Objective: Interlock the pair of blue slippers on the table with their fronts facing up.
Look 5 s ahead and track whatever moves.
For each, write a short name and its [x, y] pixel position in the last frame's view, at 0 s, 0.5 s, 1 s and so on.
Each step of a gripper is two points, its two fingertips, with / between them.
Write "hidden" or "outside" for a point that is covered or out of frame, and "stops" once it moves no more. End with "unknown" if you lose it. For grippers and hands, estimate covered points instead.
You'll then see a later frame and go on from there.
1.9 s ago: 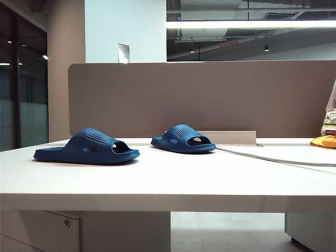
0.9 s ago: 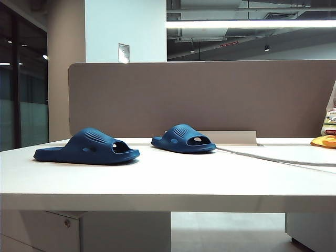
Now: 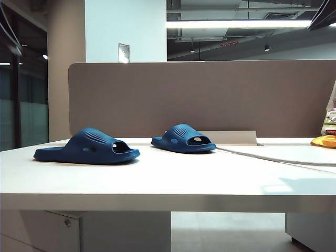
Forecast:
robot's left gripper: [17, 48]/[19, 47] [80, 106]/[81, 104] [123, 105]/[125, 103] [114, 110]/[119, 108] [70, 88]/[74, 88] [56, 100]/[60, 100] [61, 98]/[65, 97] stops
robot's right gripper: [308, 28]/[309, 29] [303, 27]/[304, 28] [303, 36]/[304, 36] [284, 47]/[284, 47] [241, 67]/[242, 68] [222, 75]/[223, 76] [208, 100]/[211, 106] [201, 111]/[206, 121] [199, 126]/[207, 138] [193, 126]/[200, 139] [196, 133]/[196, 134]

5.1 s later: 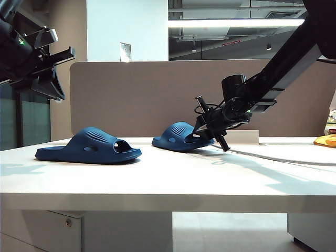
blue slipper: [89, 148] [84, 148] [79, 148] [75, 148] [72, 147] [71, 147] [71, 147] [71, 147] [71, 147] [71, 146] [75, 146]
blue slipper: [183, 138] [178, 137] [207, 137] [220, 116] [222, 135] [222, 145] stops
robot's left gripper: [61, 98]/[65, 97] [59, 108]/[63, 108] [67, 109]/[71, 108] [70, 105]/[74, 104] [71, 106]/[75, 104] [95, 111]/[98, 110] [92, 118]/[109, 120] [84, 106]/[100, 115] [89, 113]/[103, 127] [91, 125]/[107, 143] [87, 133]/[101, 153]
robot's right gripper: [194, 132]/[194, 133] [190, 131]/[191, 132] [225, 125]/[225, 125] [229, 87]/[230, 88] [239, 132]/[240, 132] [238, 110]/[258, 118] [235, 98]/[254, 106] [224, 93]/[241, 102] [219, 93]/[236, 102] [217, 93]/[233, 102] [215, 93]/[232, 102]

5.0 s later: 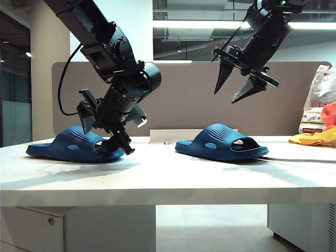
blue slipper: [75, 146] [67, 146] [70, 148] [72, 148] [80, 147] [82, 147] [82, 147] [83, 147] [89, 146] [99, 134] [108, 123]
robot's left gripper: [87, 133]/[101, 153] [76, 136]/[81, 144] [79, 146]/[81, 149] [83, 148]/[84, 150] [95, 141]/[121, 155] [123, 134]/[145, 120] [128, 149]/[138, 127] [116, 155]/[119, 131] [104, 138]/[104, 138] [119, 123]/[120, 121] [109, 113]/[111, 111]
robot's right gripper: [215, 93]/[232, 102] [215, 94]/[232, 103] [216, 94]/[233, 103] [216, 94]/[233, 103] [216, 94]/[233, 103] [216, 94]/[233, 103] [217, 99]/[234, 107] [217, 103]/[234, 111] [217, 103]/[235, 111] [217, 103]/[234, 111] [209, 95]/[225, 105]

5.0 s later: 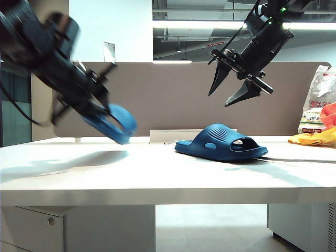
blue slipper: [109, 122] [70, 120] [38, 117] [35, 111] [42, 108] [50, 106] [51, 104] [37, 120] [16, 153] stops
robot's left gripper: [107, 111]/[109, 110] [49, 111]/[51, 111] [26, 92]/[28, 92] [32, 80]/[35, 80] [48, 68]/[50, 68] [49, 60]/[51, 60] [48, 57]/[50, 57] [48, 30]/[49, 29] outside outside outside
robot's right gripper: [209, 94]/[224, 105] [211, 80]/[225, 91] [219, 18]/[232, 26] [248, 7]/[265, 14] [246, 65]/[262, 79] [250, 100]/[259, 118] [237, 111]/[246, 128] [236, 126]/[246, 143] [233, 126]/[243, 143] [224, 124]/[234, 141] [222, 124]/[231, 141]

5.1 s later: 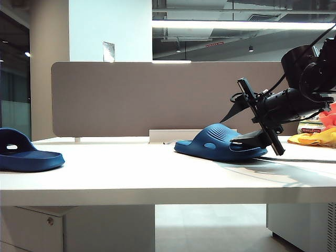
blue slipper: [16, 153] [22, 153] [35, 152] [56, 151] [74, 137] [85, 109] [79, 115] [86, 105] [98, 99] [104, 92] [113, 99]
blue slipper: [222, 145] [222, 145] [222, 145] [222, 145] [221, 144] [220, 141] [223, 112] [208, 93] [187, 78] [184, 81] [185, 86]
robot's left gripper: outside outside outside [29, 150]/[30, 149] [54, 126]/[55, 124] [62, 95]/[62, 93] [58, 102]/[59, 100] [61, 95]/[61, 93] [76, 88]/[76, 86] [75, 81]/[75, 78] [87, 87]/[87, 85]
robot's right gripper: [221, 123]/[231, 141] [220, 123]/[229, 141] [219, 122]/[228, 140] [218, 121]/[227, 139] [232, 124]/[242, 141] [230, 133]/[232, 136] [237, 98]/[237, 100] [233, 74]/[233, 77] [215, 63]/[215, 66] [216, 73]/[216, 75] [217, 71]/[217, 74]

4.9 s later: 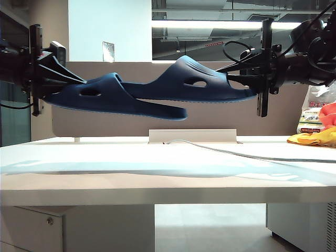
blue slipper: [112, 98] [114, 103] [112, 106] [119, 111] [126, 104] [129, 97] [129, 92] [124, 105] [117, 121] [113, 131] [110, 135]
blue slipper: [186, 84] [184, 96] [183, 101] [180, 102] [179, 100] [181, 92] [180, 82] [177, 99] [166, 124] [160, 126] [155, 125]
robot's left gripper: [85, 87]/[85, 85] [89, 90]/[90, 87] [90, 75]/[90, 73] [100, 88]/[101, 85] [105, 76]/[106, 73] [106, 74]/[106, 72] [103, 71]/[103, 69] [102, 84]/[103, 82] [99, 103]/[100, 102] [98, 113]/[105, 107] [86, 125]/[98, 118]
robot's right gripper: [217, 72]/[217, 74] [216, 90]/[216, 92] [216, 92]/[216, 94] [209, 91]/[208, 93] [204, 87]/[204, 94] [209, 67]/[208, 92] [228, 59]/[226, 88] [261, 9]/[261, 12] [256, 26]/[256, 27] [255, 33]/[255, 33] [254, 35]/[254, 35]

